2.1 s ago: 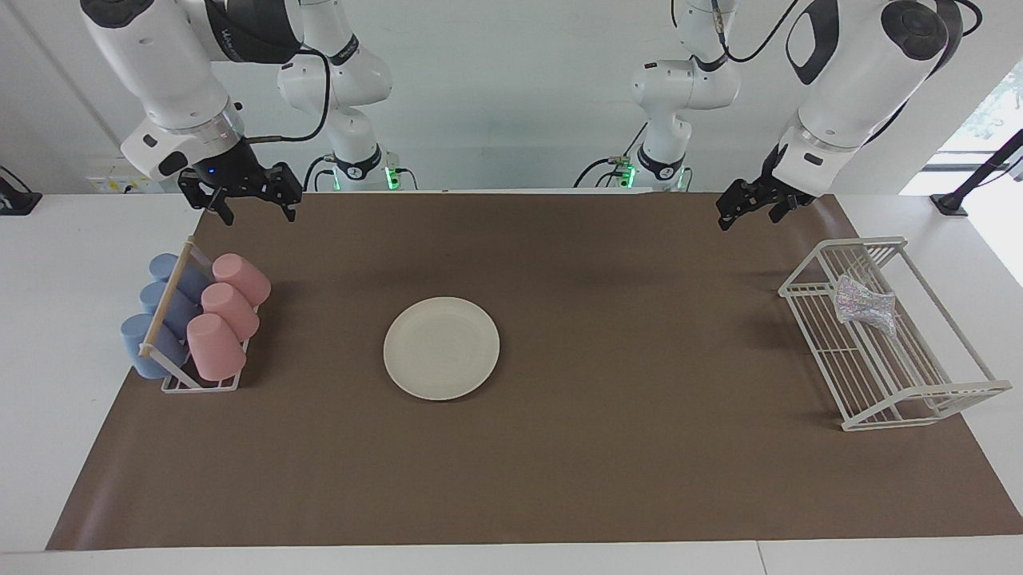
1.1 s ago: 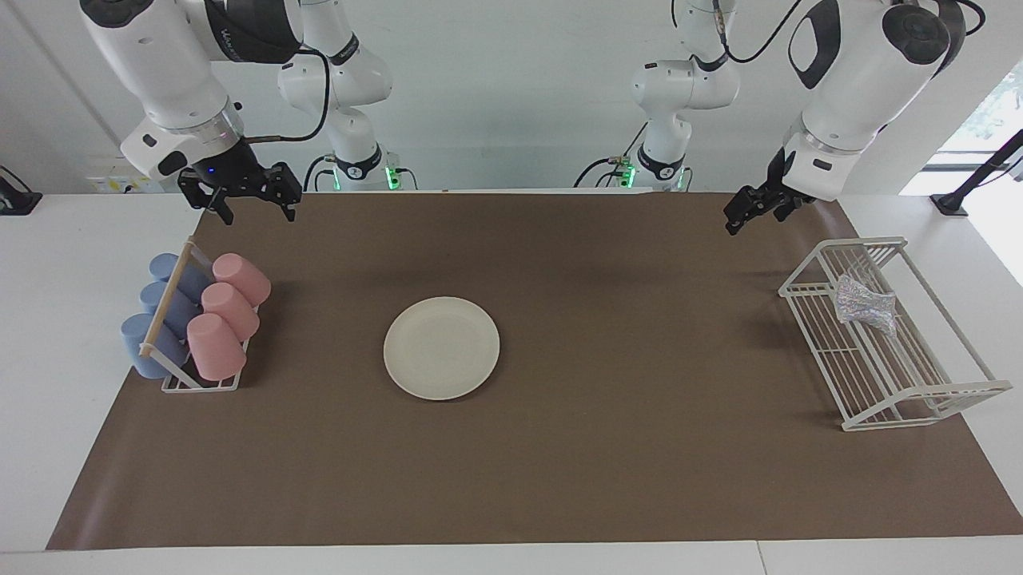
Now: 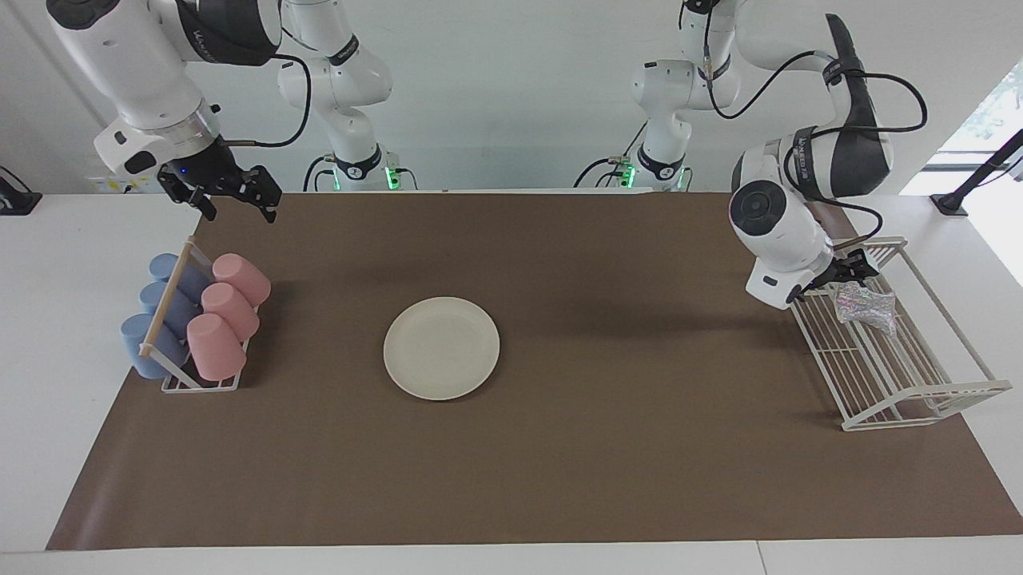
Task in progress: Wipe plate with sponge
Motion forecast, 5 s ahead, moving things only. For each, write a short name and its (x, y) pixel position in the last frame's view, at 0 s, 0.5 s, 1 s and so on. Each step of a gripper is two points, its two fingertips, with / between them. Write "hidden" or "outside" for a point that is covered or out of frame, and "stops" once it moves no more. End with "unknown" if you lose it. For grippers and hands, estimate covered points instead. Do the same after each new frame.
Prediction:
silvery mesh sponge: (865, 305) (865, 305) (873, 308) (875, 304) (872, 269) (791, 240) (714, 224) (648, 205) (599, 189) (570, 180) (562, 178)
robot's left gripper: (806, 296)/(861, 281) (814, 300)/(867, 288) (843, 296)/(848, 295) (851, 294)/(854, 293) (855, 250)/(858, 250) (787, 217)/(789, 217) (724, 207)/(725, 207) (662, 184)/(663, 185) (617, 170)/(617, 171) (587, 163)/(587, 164) (582, 162)/(582, 163)
robot's right gripper: (215, 217)/(271, 219) (232, 208)/(276, 229) (256, 206)/(286, 237) (301, 201)/(320, 238) (292, 204)/(305, 243) (311, 206)/(318, 245) (382, 200)/(381, 238) (427, 190)/(422, 227) (472, 174)/(470, 209) (509, 165)/(505, 199) (539, 159)/(537, 192)

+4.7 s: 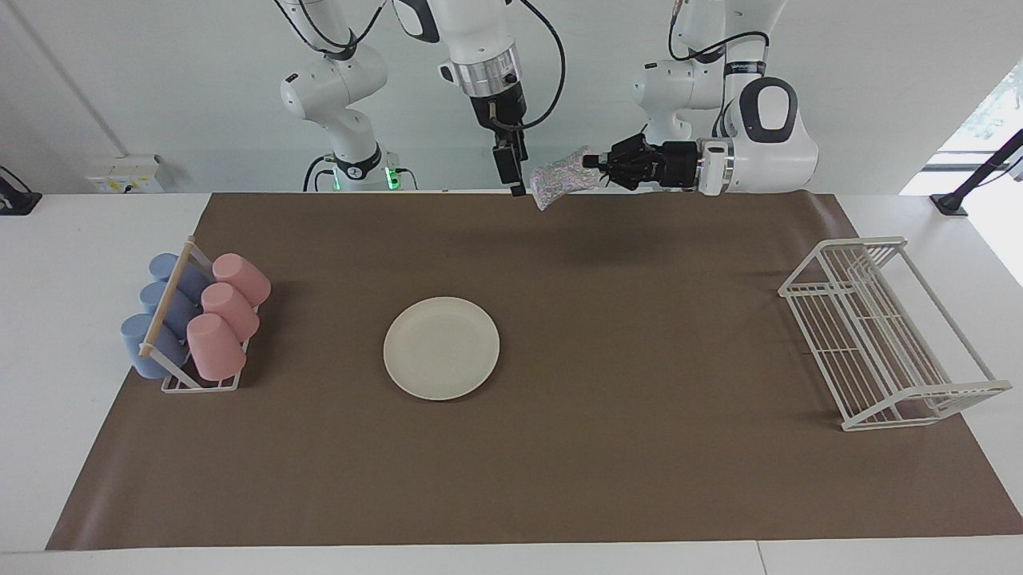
silvery mesh sponge: (564, 179) (561, 177) (561, 177) (561, 177) (561, 177) (532, 198) (470, 248) (458, 296) (458, 322) (449, 336) (425, 345)
robot's left gripper: (585, 162)/(585, 163) (582, 162)/(582, 163) (582, 162)/(582, 163) (583, 162)/(583, 163) (584, 155)/(583, 167) (591, 146)/(591, 177) (602, 166)/(619, 192) (645, 193)/(680, 210) (678, 212)/(717, 222) (684, 216)/(724, 225) (686, 218)/(724, 226)
robot's right gripper: (524, 163)/(522, 195) (548, 160)/(547, 192) (552, 173)/(552, 194) (555, 182)/(555, 185) (554, 183)/(554, 186) (529, 199)/(530, 202) (461, 252)/(462, 255) (448, 306)/(449, 309) (449, 328)/(450, 331) (440, 342)/(442, 345) (414, 352)/(415, 354)

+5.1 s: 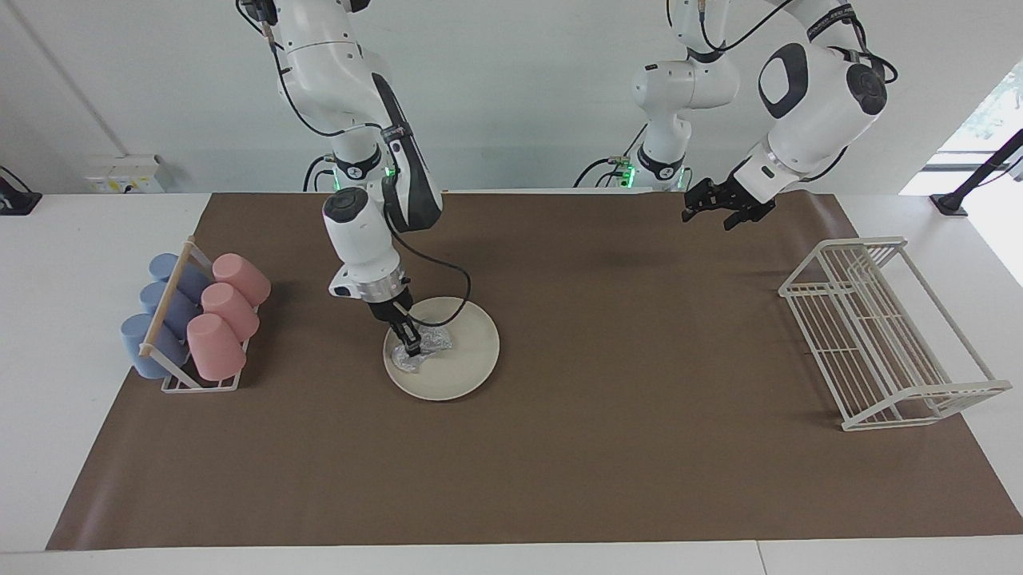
silvery mesh sponge: (422, 347) (446, 337) (440, 340) (436, 343) (470, 329) (474, 294) (472, 247) (502, 214) (539, 207) (548, 209) (548, 208)
robot's left gripper: (686, 219)/(725, 226) (687, 221)/(725, 227) (686, 221)/(725, 227) (688, 222)/(726, 227) (682, 225)/(723, 232) (680, 227)/(721, 232) (656, 222)/(692, 227) (621, 198)/(640, 210) (571, 185)/(580, 201) (563, 183)/(571, 198) (565, 199)/(566, 200)
robot's right gripper: (413, 352)/(415, 354) (438, 344)/(439, 346) (436, 346)/(437, 349) (418, 353)/(420, 355) (464, 336)/(465, 338) (464, 323)/(466, 326) (455, 246)/(457, 249) (493, 218)/(494, 221) (535, 207)/(536, 211) stops

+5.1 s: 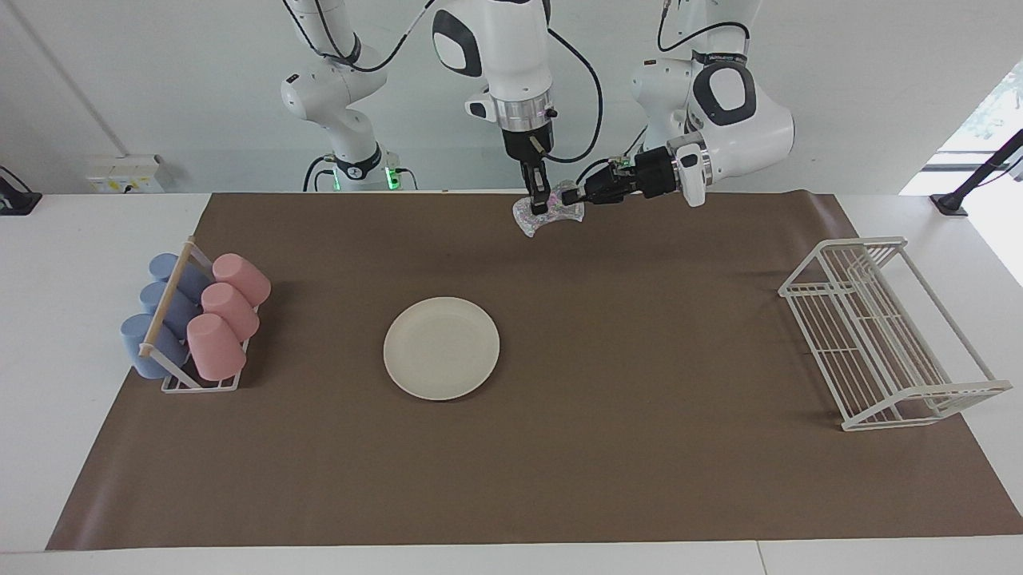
silvery mesh sponge: (548, 208) (550, 210) (566, 221) (621, 244) (693, 249) (759, 247) (845, 256) (882, 287) (883, 309) (875, 317) (873, 316)
robot's left gripper: (566, 199)/(566, 200) (567, 200)/(568, 201) (585, 212)/(585, 213) (632, 234)/(633, 234) (705, 238)/(707, 237) (758, 231)/(761, 230) (839, 240)/(842, 239) (869, 284)/(871, 283) (873, 306)/(875, 305) (854, 313)/(862, 308) (833, 325)/(872, 295)
robot's right gripper: (539, 210)/(540, 214) (532, 204)/(539, 222) (458, 198)/(485, 227) (332, 204)/(377, 223) (265, 218)/(318, 224) (226, 224)/(284, 224) (215, 224)/(272, 224) (205, 223)/(262, 224) stops

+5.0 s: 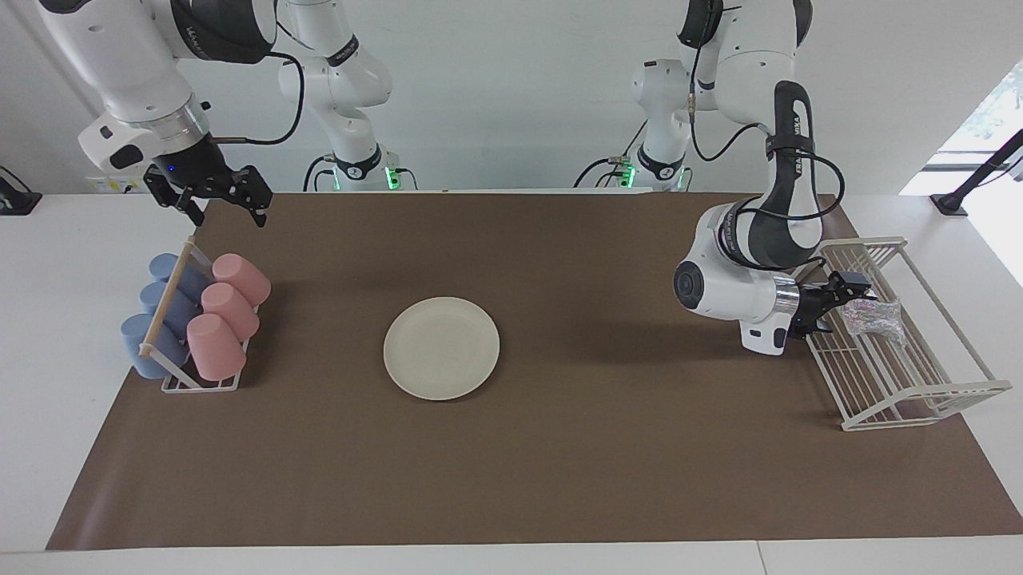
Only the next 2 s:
robot's left gripper: (833, 325)/(872, 295) (826, 315)/(874, 284) (804, 259)/(853, 238) (764, 217)/(810, 209) (753, 207)/(803, 201)

